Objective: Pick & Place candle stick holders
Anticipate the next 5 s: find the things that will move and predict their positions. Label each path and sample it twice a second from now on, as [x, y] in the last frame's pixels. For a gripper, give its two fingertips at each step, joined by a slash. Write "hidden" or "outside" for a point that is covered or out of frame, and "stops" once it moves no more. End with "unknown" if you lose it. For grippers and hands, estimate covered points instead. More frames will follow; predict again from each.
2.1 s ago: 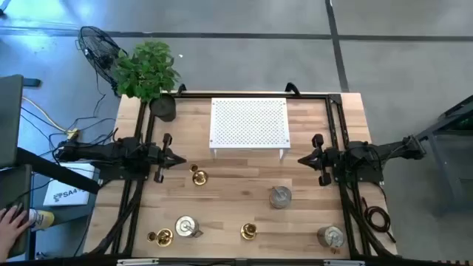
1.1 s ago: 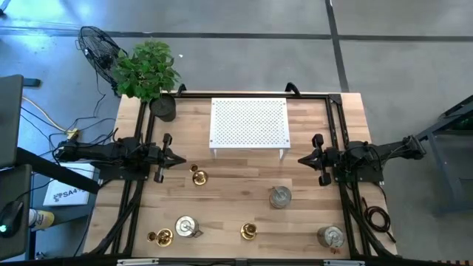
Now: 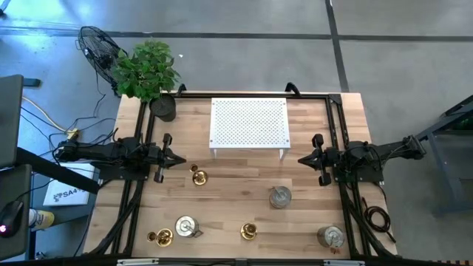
robot's left gripper: [186, 163]/[186, 163] [186, 163]/[186, 163] [187, 161]/[187, 161] [187, 161]/[187, 161] [187, 160]/[187, 160] [187, 159]/[187, 159] [177, 140]/[177, 140] [166, 123]/[165, 128] [164, 113]/[163, 123] [173, 124]/[172, 135] [190, 146]/[190, 156]
robot's right gripper: [298, 161]/[298, 160] [298, 161]/[298, 160] [298, 161]/[298, 160] [300, 147]/[300, 147] [301, 139]/[301, 139] [301, 139]/[301, 139] [307, 135]/[307, 134] [310, 133]/[309, 131] [328, 121]/[327, 116] [318, 128]/[317, 122] [313, 145]/[312, 140]

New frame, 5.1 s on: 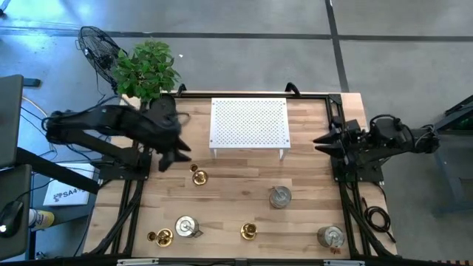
robot's left gripper: [191, 154]/[191, 163] [191, 165]/[194, 172] [188, 164]/[194, 171] [187, 163]/[194, 170] [189, 164]/[196, 171] [191, 164]/[197, 171] stops

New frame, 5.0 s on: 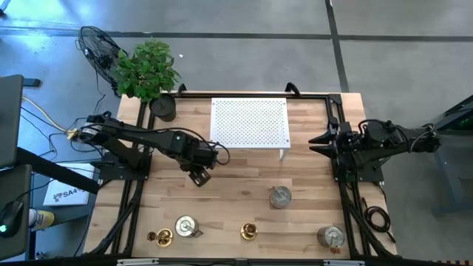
brass candlestick holder: hidden hidden hidden [208, 167] [229, 153] [246, 144] [249, 142] stops
robot's left gripper: [192, 167]/[197, 173] [192, 168]/[196, 174] [188, 170]/[192, 175] [197, 156]/[201, 162] [226, 151]/[228, 158] [232, 131]/[234, 138] [234, 133]/[236, 140] [239, 133]/[240, 141] [238, 133]/[240, 140] [238, 130]/[240, 140] [236, 122]/[241, 133]
robot's right gripper: [308, 148]/[307, 142] [308, 148]/[307, 143] [305, 151]/[303, 145] [291, 153]/[290, 148] [278, 159]/[275, 148] [261, 149]/[261, 135] [246, 147]/[247, 133] [245, 147]/[246, 134] [247, 144]/[247, 138] stops

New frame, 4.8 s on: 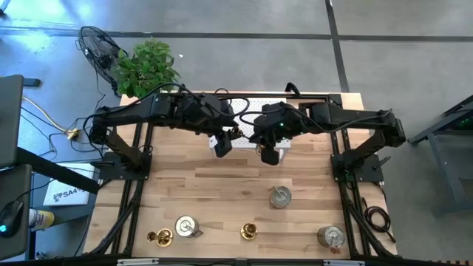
brass candlestick holder: [251, 141] [253, 140] [272, 122] [308, 95] [308, 95] [289, 97] [277, 95] [276, 95] stops
robot's left gripper: [238, 125]/[241, 135] [233, 121]/[238, 134] [220, 120]/[225, 135] [208, 136]/[210, 150] [204, 134]/[208, 147] [203, 131]/[207, 145] [204, 130]/[208, 144] [204, 128]/[208, 142] [203, 120]/[209, 134] [207, 119]/[212, 133] [207, 120]/[213, 134]
robot's right gripper: [249, 141]/[249, 141] [251, 140]/[251, 140] [267, 121]/[267, 121] [314, 87]/[314, 87] [310, 91]/[310, 91] [288, 94]/[288, 94] [274, 90]/[274, 90] [274, 91]/[274, 91] [275, 93]/[275, 93] stops

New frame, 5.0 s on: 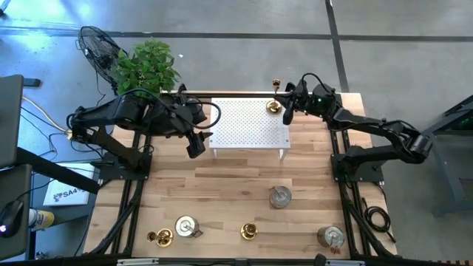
robot's left gripper: [207, 120]/[213, 134] [207, 120]/[212, 134] [207, 120]/[212, 134] [207, 120]/[212, 134] [206, 120]/[211, 134] [206, 121]/[211, 135] [210, 128]/[215, 142] [212, 130]/[217, 144] stops
robot's right gripper: [273, 95]/[273, 95] [272, 97]/[273, 96] [271, 100]/[273, 96] [274, 97]/[280, 89] [287, 109]/[292, 100] [292, 120]/[295, 111] [290, 130]/[292, 120] [298, 143]/[299, 131] [291, 161]/[291, 148] [293, 174]/[289, 160] [287, 164]/[286, 150]

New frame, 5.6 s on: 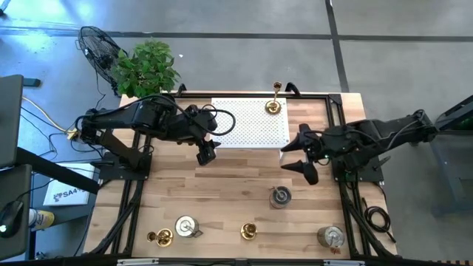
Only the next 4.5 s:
robot's right gripper: [280, 167]/[279, 151] [279, 169]/[278, 147] [281, 174]/[279, 153] [294, 190]/[287, 166] [286, 195]/[281, 172] [288, 195]/[286, 173] [285, 205]/[282, 183] stops

